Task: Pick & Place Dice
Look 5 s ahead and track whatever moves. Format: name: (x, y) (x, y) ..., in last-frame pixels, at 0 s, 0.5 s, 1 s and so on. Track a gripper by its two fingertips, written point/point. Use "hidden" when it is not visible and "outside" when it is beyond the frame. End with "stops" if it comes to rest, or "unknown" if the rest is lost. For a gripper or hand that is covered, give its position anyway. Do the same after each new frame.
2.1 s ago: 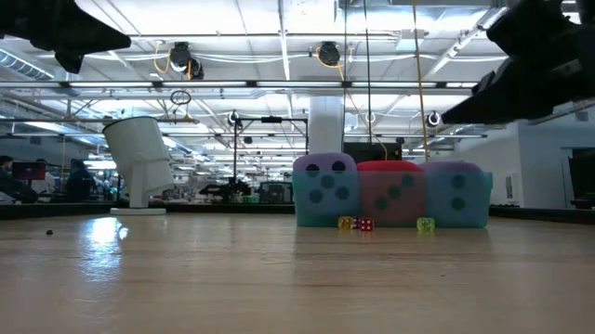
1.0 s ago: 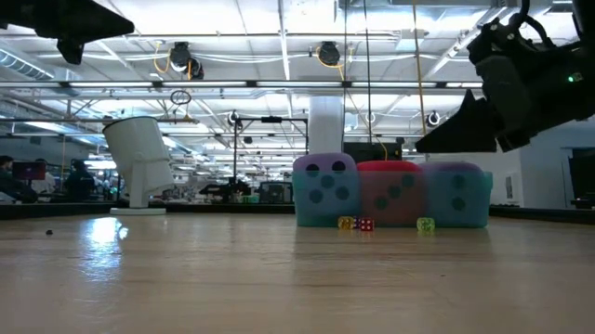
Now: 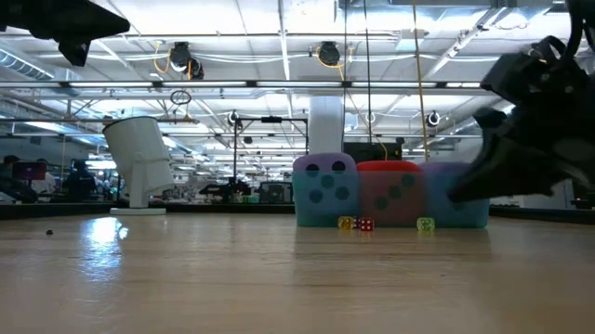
small translucent green die: (426, 225) (426, 225) (426, 225) (426, 225) (426, 225) (425, 225) (423, 218) (414, 183) hidden hidden hidden
translucent teal container: (392, 199) (392, 199) (392, 199) (391, 199) (390, 199) (383, 199) (375, 199) stops
large red foam die: (391, 193) (391, 193) (391, 193) (391, 193) (391, 193) (384, 193) (377, 193) stops
large purple foam die: (452, 193) (452, 193) (452, 193) (451, 193) (450, 193) (442, 193) (434, 193) stops
robot's right gripper: (442, 201)/(442, 201) (428, 161)/(423, 159) (445, 182)/(439, 181) (431, 209)/(426, 203) (445, 199)/(433, 194) (436, 237)/(437, 229) (426, 248)/(431, 240) (422, 239)/(423, 238) (373, 95)/(375, 97) (362, 147)/(364, 148) (353, 177)/(355, 176)

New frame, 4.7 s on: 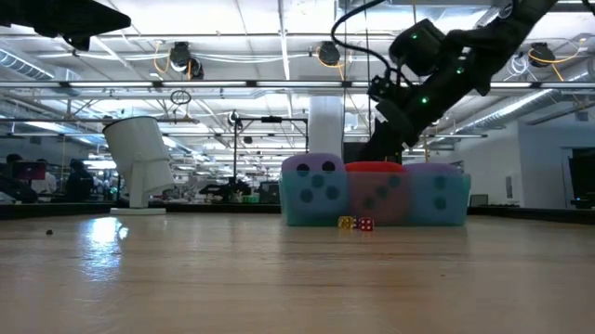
robot's left gripper: (129, 21)/(129, 21) (129, 21)/(129, 21) (129, 21)/(129, 21) (138, 27)/(138, 26) (140, 26)/(140, 26) (140, 26)/(140, 26) (140, 26)/(140, 26) (140, 28)/(140, 27) (140, 31)/(139, 31) (140, 24)/(140, 23) (140, 25)/(140, 25)
robot's right gripper: (357, 159)/(359, 160) (354, 177)/(357, 176) (350, 156)/(353, 149) (360, 135)/(362, 130) (364, 147)/(365, 144) (354, 141)/(359, 135) (355, 139)/(356, 138) (349, 136)/(353, 129) (345, 128)/(345, 126) (336, 112)/(335, 110) (347, 125)/(343, 102)

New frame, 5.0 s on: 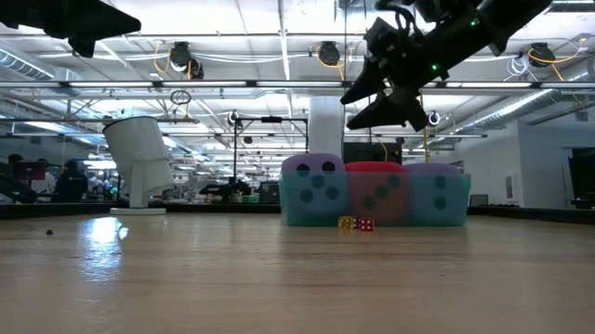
small translucent green die: (352, 120) (342, 111) (346, 112) (349, 120) (350, 122) hidden hidden hidden hidden hidden (358, 120)
robot's left gripper: (140, 25)/(140, 25) (140, 26)/(140, 26) (140, 26)/(140, 26) (140, 26)/(140, 26) (140, 26)/(140, 26) (130, 10)/(130, 10) (171, 3)/(171, 3) outside (212, 10)/(212, 10) (211, 16)/(211, 16) (211, 18)/(211, 17)
robot's right gripper: (347, 125)/(343, 102) (334, 106)/(348, 125) (339, 108)/(351, 129) (344, 115)/(347, 122) (343, 117)/(345, 121) (343, 117)/(343, 116) (330, 96)/(330, 93) (314, 56)/(314, 55) (311, 38)/(309, 39) (341, 109)/(338, 103) (355, 125)/(345, 108)

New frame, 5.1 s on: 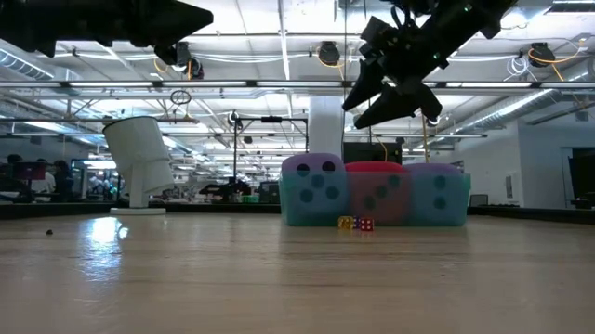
small translucent green die: (358, 120) (354, 115) (351, 112) (354, 116) (365, 128) (361, 120) (370, 127) (370, 133) (371, 136) (369, 136) (365, 134)
robot's left gripper: (211, 18)/(211, 17) (211, 18)/(211, 18) (211, 19)/(211, 19) (211, 18)/(211, 17) (211, 18)/(211, 17) (211, 20)/(211, 20) (211, 22)/(211, 21) (211, 26)/(210, 26) (211, 26)/(210, 26) (213, 30)/(212, 30) (212, 31)/(212, 31)
robot's right gripper: (355, 125)/(345, 108) (348, 118)/(342, 103) (339, 104)/(352, 127) (350, 118)/(353, 124) (353, 119)/(367, 139) (351, 115)/(361, 134) (367, 128)/(382, 148) (349, 107)/(360, 126) (356, 126)/(369, 141) (364, 133)/(376, 142) (361, 135)/(371, 143)

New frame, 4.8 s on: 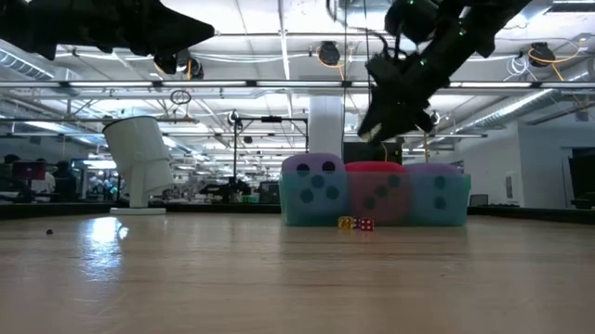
small translucent green die: (367, 136) (363, 131) (358, 126) hidden hidden hidden hidden (337, 101) (307, 72) (301, 45) (309, 48)
robot's left gripper: (213, 31)/(212, 31) (212, 32)/(212, 31) (212, 34)/(212, 34) (212, 39)/(211, 38) (213, 42)/(213, 42) (239, 71)/(239, 71) (249, 73)/(249, 72) (256, 65)/(256, 65) (260, 60)/(260, 55) (271, 39)/(268, 22) (297, 56)/(296, 38)
robot's right gripper: (357, 131)/(368, 140) (361, 136)/(371, 144) (354, 127)/(358, 131) (342, 114)/(342, 113) (343, 116)/(342, 117) (342, 114)/(339, 111) (341, 108)/(336, 105) (331, 104)/(327, 96) (300, 79)/(300, 54) (293, 53)/(298, 28) (303, 92)/(305, 73)

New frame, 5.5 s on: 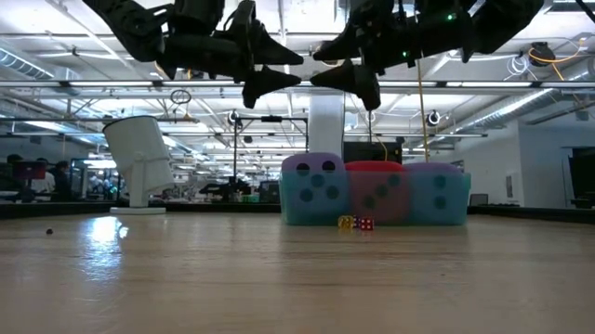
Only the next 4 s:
small translucent green die: (317, 50) (329, 99) (337, 114) (334, 105) (342, 109) (351, 113) hidden hidden hidden
robot's left gripper: (300, 78)/(301, 60) (316, 92)/(321, 70) (322, 76)/(322, 73) (334, 86)/(334, 85) (352, 104)/(352, 103) (351, 106)/(351, 106) (354, 102)/(355, 102) (323, 60)/(323, 60) (225, 74)/(225, 73)
robot's right gripper: (311, 81)/(315, 59) (324, 104)/(325, 82) (332, 118)/(335, 98) (330, 109)/(333, 89) (336, 118)/(339, 97) (346, 119)/(347, 97) (348, 121)/(350, 99) (349, 108)/(352, 89) (360, 74)/(356, 84)

